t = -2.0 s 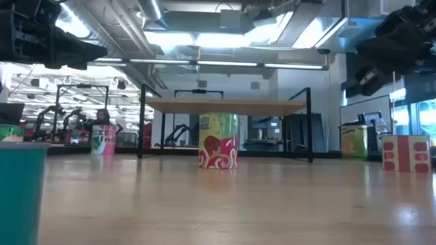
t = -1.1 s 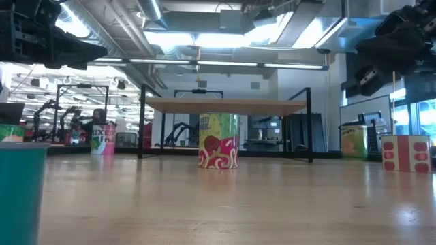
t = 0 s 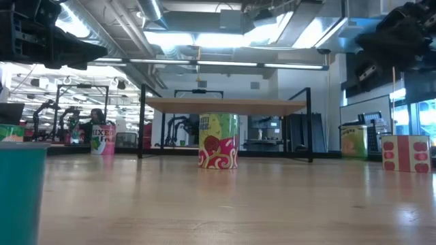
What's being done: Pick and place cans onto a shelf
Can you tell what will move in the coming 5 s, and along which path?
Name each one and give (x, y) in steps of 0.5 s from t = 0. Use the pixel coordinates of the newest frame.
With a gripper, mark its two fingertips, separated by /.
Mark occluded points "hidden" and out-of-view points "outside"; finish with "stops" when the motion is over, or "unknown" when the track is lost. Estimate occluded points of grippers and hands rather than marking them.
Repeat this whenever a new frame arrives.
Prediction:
robot's left gripper: (107, 51)/(107, 51) (107, 51)/(107, 51) (108, 51)/(108, 51) (108, 51)/(108, 51) (113, 37)/(113, 37) (119, 25)/(119, 25) (127, 11)/(127, 11) (128, 8)/(128, 8) stops
robot's right gripper: (357, 38)/(354, 41) (340, 31)/(340, 31) (353, 37)/(353, 37) (366, 30)/(366, 30) (360, 38)/(362, 39) (360, 43)/(361, 44) (349, 63)/(355, 65) (346, 96)/(353, 95) (341, 119)/(347, 117) (341, 130)/(346, 128) (341, 130)/(346, 128)

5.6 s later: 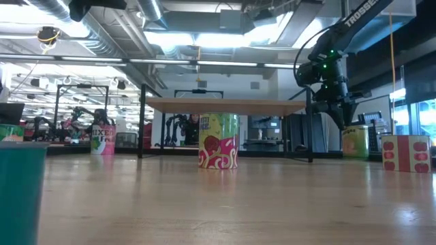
green can of oranges: (356, 142) (356, 142) (354, 142) (353, 134) (352, 125) (353, 108) (348, 95) (331, 93) (312, 95) (307, 119) (309, 134)
robot's right gripper: (340, 131)/(346, 130) (341, 131)/(344, 130) (342, 133)/(343, 133) (341, 127)/(341, 127) (340, 112)/(340, 112) (354, 90)/(354, 90) (344, 77)/(344, 77) (321, 45)/(321, 45) (301, 51)/(301, 51) (302, 94)/(302, 94) (304, 112)/(304, 112)

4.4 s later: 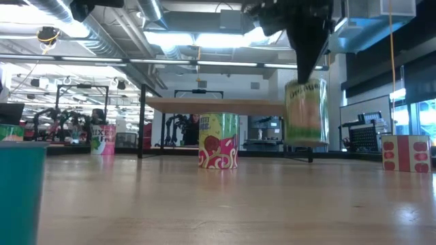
green can of oranges: (307, 113) (309, 133) (308, 137) stops
robot's left gripper: (125, 5)/(125, 5) (125, 6)/(125, 6) (125, 6)/(125, 6) (125, 6)/(125, 6) (125, 6)/(125, 6) (125, 6)/(125, 6) outside outside (290, 9)/(290, 8) (313, 58)/(314, 58) (300, 76)/(300, 76)
robot's right gripper: (301, 86)/(301, 86) (304, 112)/(304, 112) (304, 112)/(304, 112) (304, 112)/(304, 112) (291, 96)/(291, 97) (263, 23)/(263, 28) outside outside outside outside outside

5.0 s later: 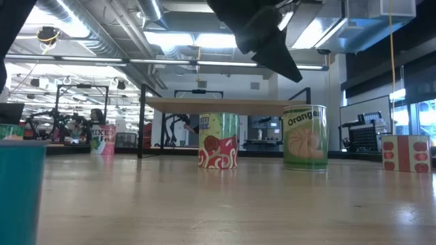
green can of oranges: (305, 137) (305, 137) (305, 137) (305, 137) (305, 137) (305, 137) (298, 137) (295, 130) (291, 97) (281, 52) (251, 29)
robot's left gripper: (300, 76)/(300, 76) (301, 102)/(302, 104) (299, 99)/(300, 100) (298, 98)/(298, 100) (296, 102)/(296, 104) (297, 107)/(296, 109) (295, 109)/(295, 110) (292, 110)/(292, 110) (297, 62)/(297, 62) (283, 12)/(283, 12) outside

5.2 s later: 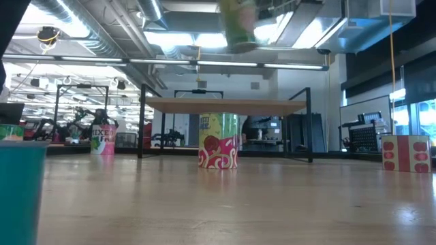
green can of oranges: (238, 20) (216, 37) (194, 54) (180, 75) (180, 88) stops
robot's left gripper: outside (206, 9)/(206, 9) (194, 36)/(194, 36) (186, 62)/(186, 62) (187, 76)/(187, 76) (188, 76)/(189, 76) (189, 68)/(191, 68) (202, 55)/(202, 54) (199, 70)/(199, 70) (192, 77)/(192, 77) (190, 77)/(190, 77)

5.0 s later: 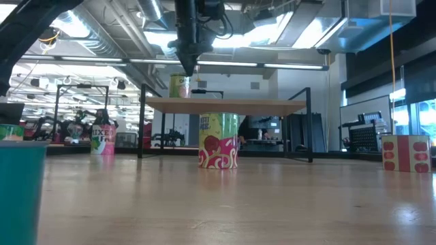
robot's left gripper: (190, 77)/(190, 77) (207, 34)/(207, 34) outside outside outside outside outside outside outside stops

